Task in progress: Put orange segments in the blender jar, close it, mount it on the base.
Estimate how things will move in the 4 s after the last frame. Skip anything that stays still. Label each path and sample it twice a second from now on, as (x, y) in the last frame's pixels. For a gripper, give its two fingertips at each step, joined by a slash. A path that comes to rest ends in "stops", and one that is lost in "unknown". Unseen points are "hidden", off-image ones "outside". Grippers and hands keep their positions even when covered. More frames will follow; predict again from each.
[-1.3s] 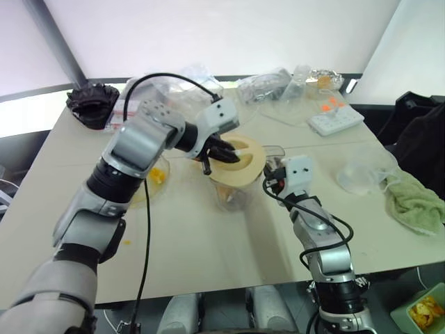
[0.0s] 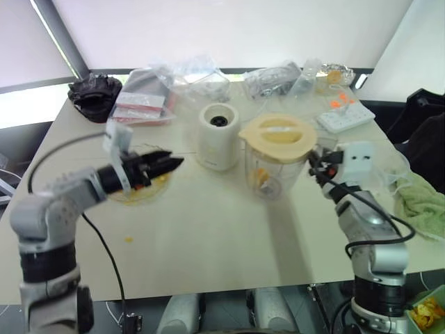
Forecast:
clear blender jar: (279, 165) (296, 73) (252, 47) (220, 53) (222, 69) (224, 84) stops
beige blender lid: (280, 137) (309, 29) (257, 3) (220, 11) (221, 27) (222, 42) (215, 47) stops
left gripper: (172, 152)/(184, 159) (185, 158)/(201, 167) (182, 164)/(200, 172) (176, 166)/(194, 174) (175, 163)/(194, 173) (175, 161)/(193, 171) (176, 163)/(194, 172) stops
right gripper: (310, 153)/(322, 148) (336, 60)/(346, 54) (291, 31)/(301, 27) (254, 38)/(265, 35) (255, 54)/(266, 51) (256, 70)/(267, 66) (249, 78)/(264, 71) (243, 99)/(266, 83) (255, 131)/(281, 115)

